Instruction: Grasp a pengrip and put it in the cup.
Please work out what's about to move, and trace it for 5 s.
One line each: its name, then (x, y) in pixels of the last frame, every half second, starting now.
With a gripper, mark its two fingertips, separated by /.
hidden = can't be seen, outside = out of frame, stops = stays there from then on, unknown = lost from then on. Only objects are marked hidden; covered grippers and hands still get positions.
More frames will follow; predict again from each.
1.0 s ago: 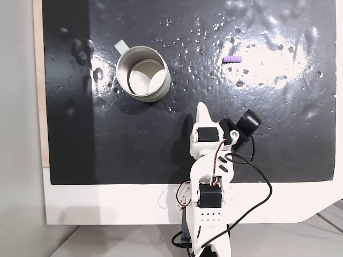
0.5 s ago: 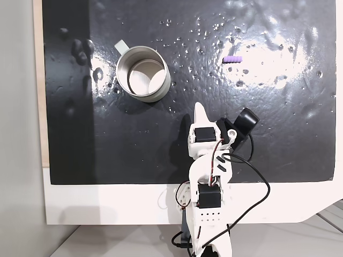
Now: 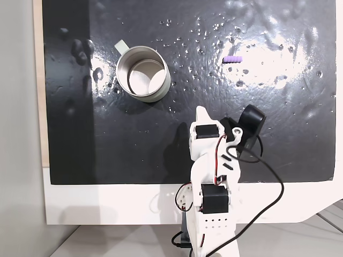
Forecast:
purple pen grip: (232, 59) (232, 59) (232, 59) (232, 59) (232, 59) (232, 59) hidden (244, 56) hidden hidden hidden
gripper: (203, 109)/(203, 109) (220, 86)/(224, 69) (228, 78)/(235, 55) (238, 71)/(244, 50) (235, 71)/(239, 52) (235, 71)/(237, 59) (240, 61)/(240, 60) (255, 58)/(256, 57) (196, 60)/(196, 59) (149, 68)/(149, 67) (143, 69)/(129, 41)

